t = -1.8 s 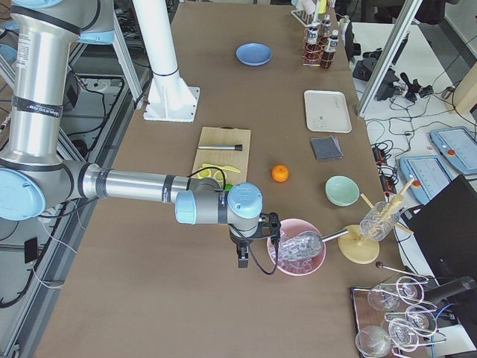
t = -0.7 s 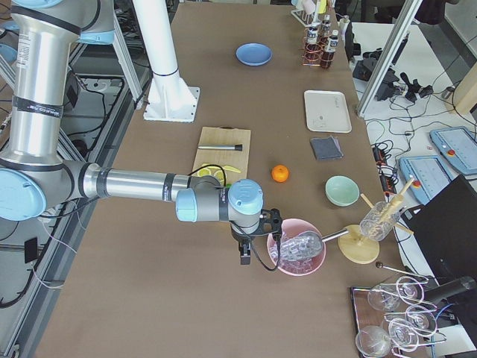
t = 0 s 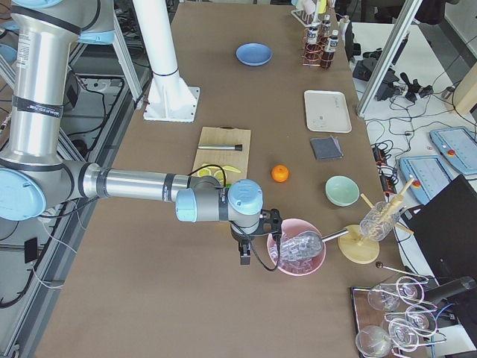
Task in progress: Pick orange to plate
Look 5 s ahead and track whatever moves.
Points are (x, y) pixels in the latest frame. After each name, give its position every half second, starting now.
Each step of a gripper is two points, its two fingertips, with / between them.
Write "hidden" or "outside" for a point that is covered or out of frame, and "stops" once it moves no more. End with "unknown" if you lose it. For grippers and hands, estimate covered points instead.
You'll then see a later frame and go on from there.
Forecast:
blue plate: (254, 54) (254, 54) (254, 54) (254, 54) (254, 54) (261, 65) (269, 77) (272, 89) (271, 99) (271, 106) (271, 106)
robot's left gripper: outside outside/(270, 2) (269, 21)/(266, 24) (259, 40)/(257, 43) (257, 46)/(254, 48) (256, 48)/(256, 48) (268, 61)/(268, 61) (270, 88)/(270, 88) (270, 93)/(270, 93) (271, 88)/(271, 91) (282, 55)/(282, 59)
robot's right gripper: (243, 233)/(244, 259) (252, 224)/(257, 249) (261, 207)/(264, 231) (263, 196)/(265, 219) (264, 194)/(265, 217) (264, 194)/(265, 217) (264, 194)/(266, 216) (264, 194)/(266, 216) (265, 193)/(267, 216) (271, 189)/(272, 212) (289, 170)/(290, 190)

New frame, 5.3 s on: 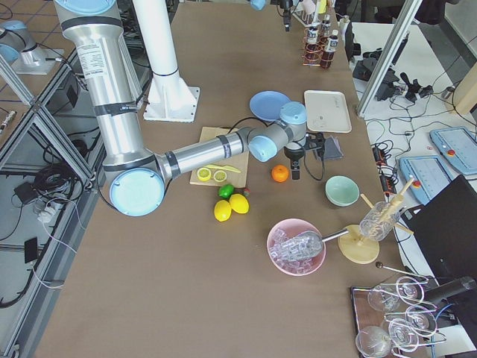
orange: (280, 173) (280, 173) (280, 173) (280, 173) (280, 173) (280, 170) (280, 144) (279, 117) (277, 101) (273, 103) (271, 104)
robot's left gripper: (288, 30)/(287, 34) outside outside outside outside outside outside outside stops
robot's right gripper: (295, 160)/(296, 179) (293, 156)/(294, 173) (287, 161)/(288, 177) (282, 165)/(283, 181) (279, 166)/(280, 181) (279, 166)/(280, 178) (285, 136)/(284, 147) (281, 107)/(278, 117) (276, 96)/(272, 105) (272, 100)/(268, 108) (271, 103)/(268, 111)

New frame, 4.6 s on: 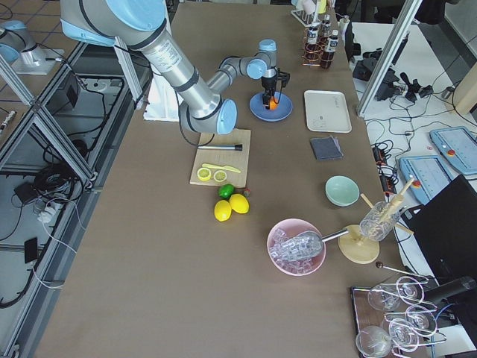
robot's left gripper: outside outside outside outside/(260, 1) stops
robot's right gripper: (272, 101)/(268, 109) (272, 102)/(268, 111) (286, 94)/(282, 105) (301, 124)/(302, 139) (296, 179)/(303, 199) (265, 229)/(270, 255) (246, 252)/(247, 279) stops

